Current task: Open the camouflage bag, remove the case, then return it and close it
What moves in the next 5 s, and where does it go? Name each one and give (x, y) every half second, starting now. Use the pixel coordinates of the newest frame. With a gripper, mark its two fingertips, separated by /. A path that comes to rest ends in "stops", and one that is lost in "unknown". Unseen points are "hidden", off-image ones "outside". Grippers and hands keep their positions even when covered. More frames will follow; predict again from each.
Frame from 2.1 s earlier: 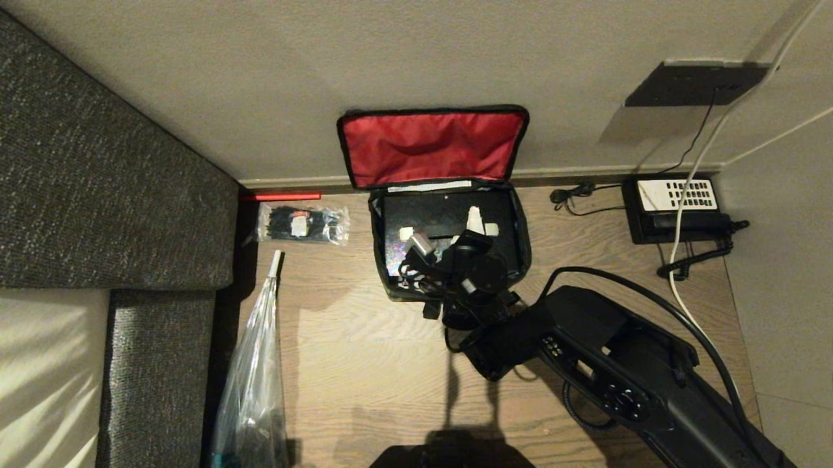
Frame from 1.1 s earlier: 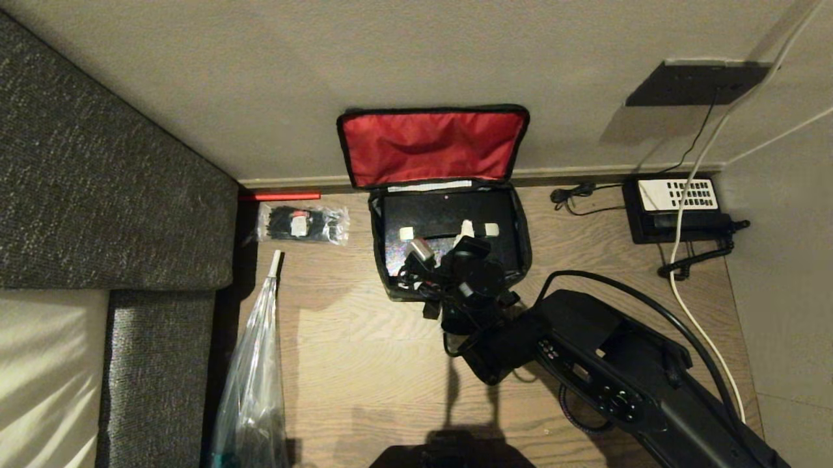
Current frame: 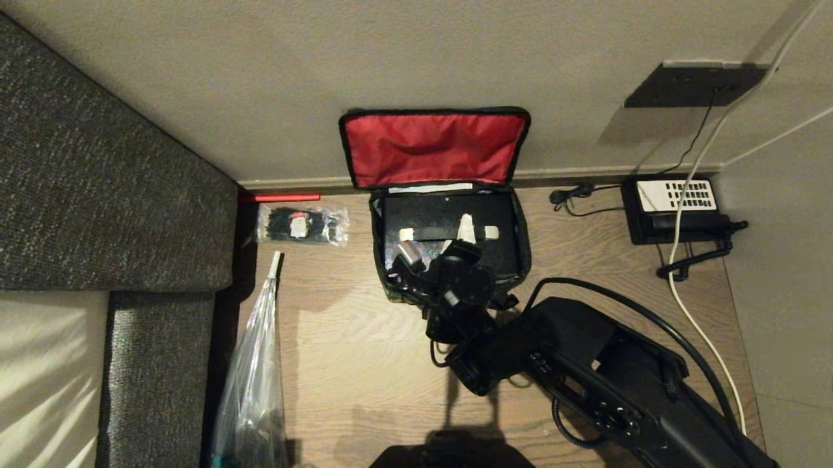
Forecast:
robot's right gripper: (445, 250)/(459, 226) (459, 239)/(473, 211) (465, 228)/(480, 198) (468, 225)/(475, 211) (471, 218)/(471, 217) (467, 218)/(468, 216) (460, 219)/(461, 218) (449, 222)/(450, 219) (448, 217)/(449, 215) (446, 207)/(448, 205) (438, 196)/(439, 194)

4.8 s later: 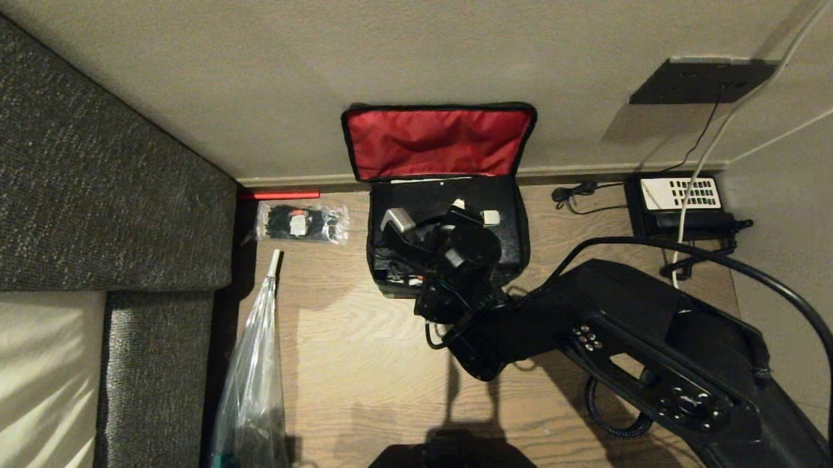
black case with handle: (444, 229) (441, 223) (440, 221) (440, 221) (443, 218) (452, 207) (465, 203) (486, 204) (522, 200) (556, 201) (583, 202)
robot's right gripper: (445, 200)/(446, 197) (436, 187)/(438, 184) (441, 186)/(442, 183) (432, 188)/(433, 185) (441, 178)/(443, 174) (451, 164)/(453, 160) (466, 158)/(469, 155) (494, 155)/(496, 151) (536, 145)/(539, 141) (572, 149)/(575, 146) (605, 148)/(608, 145)

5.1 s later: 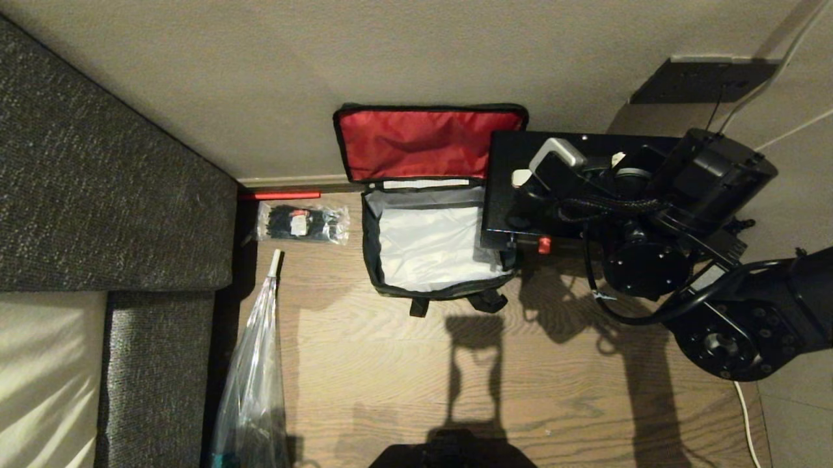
black case with handle: (590, 202) (609, 202) (633, 205) (653, 212) (633, 237) (607, 264) (601, 277) stops
robot's right gripper: (611, 149)/(615, 145) (636, 152)/(640, 148) (664, 156)/(668, 152) (699, 158)/(703, 155) (676, 201)/(679, 198) (636, 249)/(650, 237) (631, 267)/(663, 237) (704, 241)/(706, 240) (825, 297)/(827, 296) outside outside

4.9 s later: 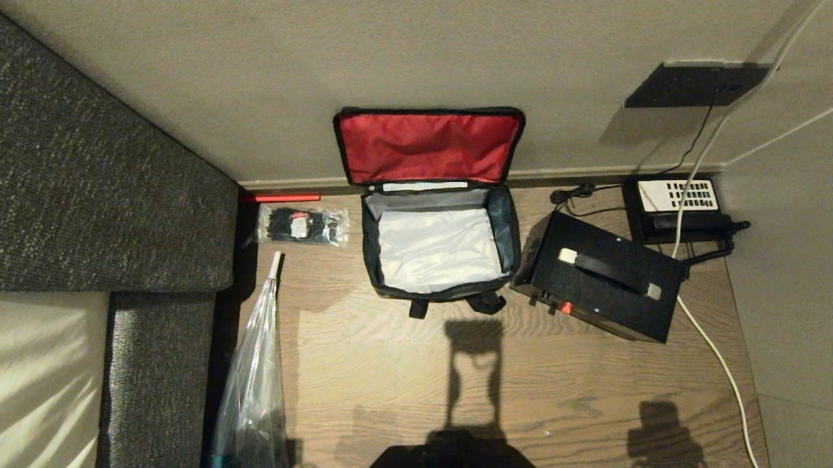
robot's right gripper: outside outside outside outside outside outside outside (764, 346)/(765, 346) (615, 277)/(623, 274) (602, 282)/(633, 261) (635, 298)/(675, 260)

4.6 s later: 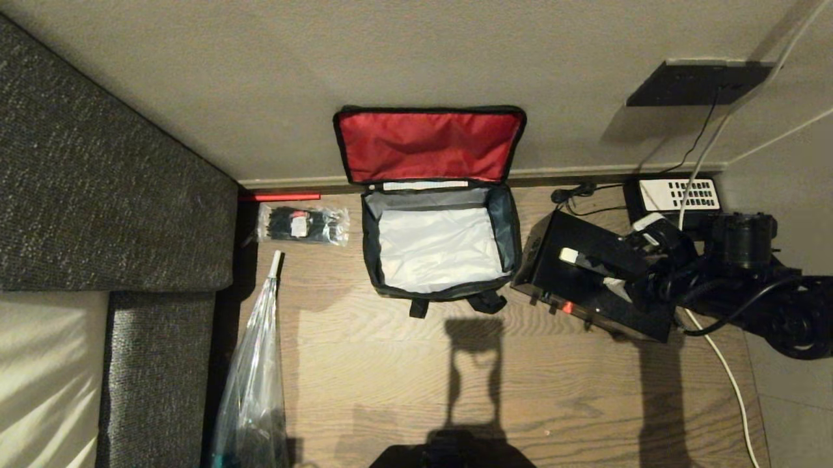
black case with handle: (601, 277) (601, 277) (601, 277) (602, 276) (604, 272) (606, 269) (608, 265) (610, 263) (612, 261) (614, 259) (623, 260)
robot's right gripper: (606, 282)/(643, 259) (632, 297)/(672, 259) (612, 288)/(649, 245) (608, 292)/(641, 247) (606, 271)/(642, 229) (613, 251)/(654, 208) (619, 243)/(662, 201) (622, 241)/(665, 201) (632, 239)/(656, 216) (641, 232)/(645, 228) (652, 233)/(656, 228)

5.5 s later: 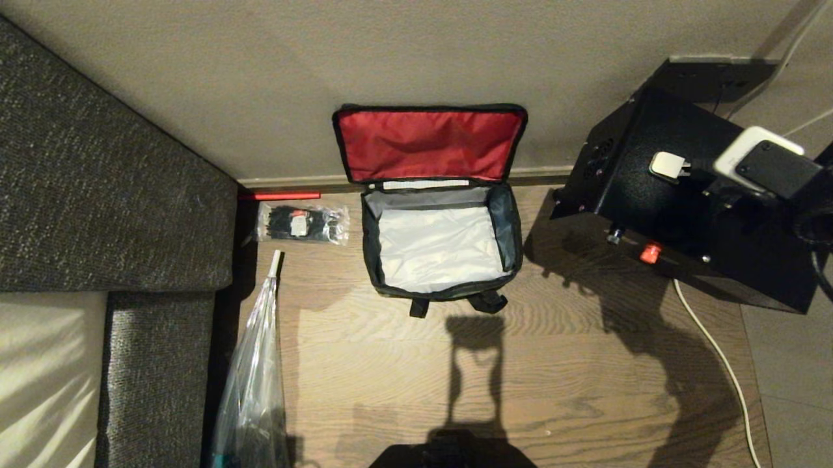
black case with handle: (703, 202) (666, 250) (560, 219) (494, 235) (451, 252) (436, 255) (425, 265) (433, 253) (433, 237) (436, 241) (437, 243)
camouflage bag with red-lined lid: (435, 203) (435, 203) (433, 204) (432, 204) (432, 204) (432, 204) (432, 204) (432, 204) (432, 204) (423, 220) (426, 243)
robot's right gripper: (751, 169)/(760, 160) (691, 194)/(701, 185) (566, 170)/(577, 159) (503, 188)/(512, 177) (435, 227)/(443, 215) (416, 245)/(422, 231) (421, 259)/(422, 244) (421, 244)/(422, 232) (421, 223)/(421, 213) (421, 204)/(421, 203) (433, 207)/(433, 206)

